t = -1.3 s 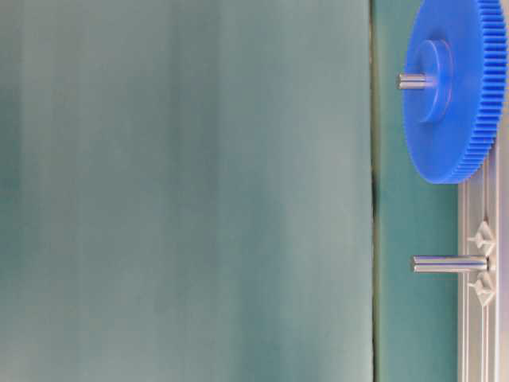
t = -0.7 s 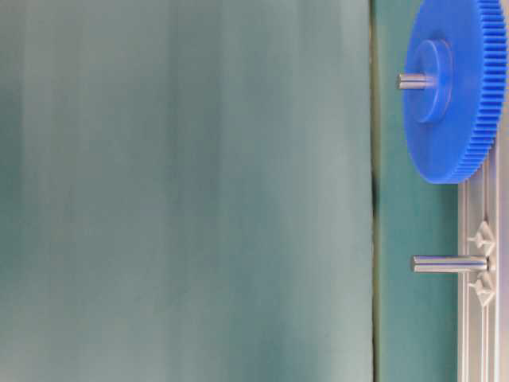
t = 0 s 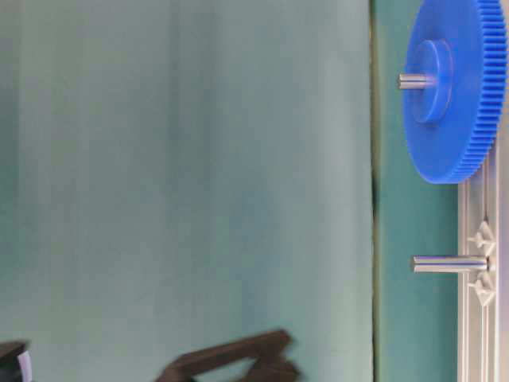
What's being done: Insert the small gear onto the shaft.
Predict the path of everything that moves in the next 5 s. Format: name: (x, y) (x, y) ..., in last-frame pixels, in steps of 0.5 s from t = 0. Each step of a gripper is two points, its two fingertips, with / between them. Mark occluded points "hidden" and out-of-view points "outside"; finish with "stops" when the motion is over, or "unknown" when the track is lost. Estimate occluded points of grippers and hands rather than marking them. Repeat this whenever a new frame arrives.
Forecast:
small blue gear: hidden hidden hidden hidden hidden hidden hidden hidden hidden (506, 271) (412, 269)

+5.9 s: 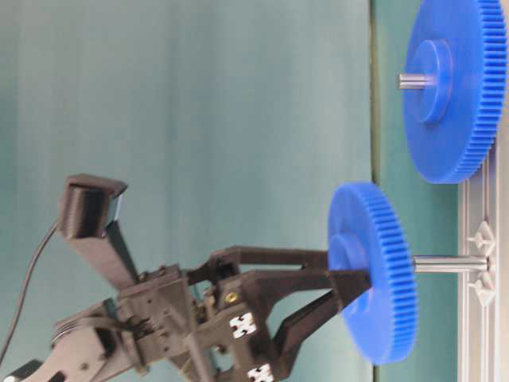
small blue gear: (373, 273) (412, 269) (413, 267) (414, 266) (416, 266) (422, 266) (438, 266) (452, 266) stops
black robot gripper: (368, 279)/(350, 261) (411, 276)/(386, 257) (410, 272)/(388, 254) (410, 267)/(389, 251) (412, 266)/(392, 254) (419, 263)/(398, 255) (382, 251)/(360, 245) (340, 248)/(320, 242) (287, 288)/(275, 275) (251, 332)/(246, 312) (285, 355)/(277, 333)

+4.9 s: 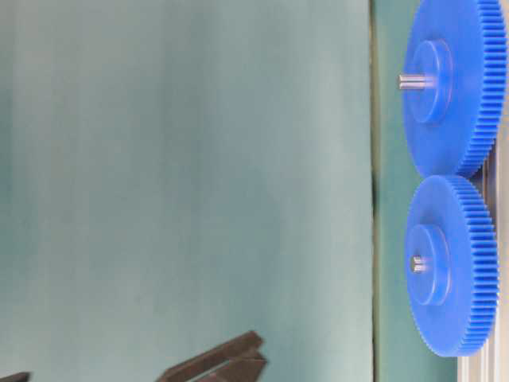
small blue gear: (452, 266) (452, 266) (468, 265) stops
black robot gripper: (265, 362)/(259, 337) (378, 323)/(358, 311) (463, 287)/(439, 287) (357, 303)/(339, 301) (250, 320)/(239, 316) (188, 342)/(181, 337) (192, 370)/(186, 366) outside outside outside outside

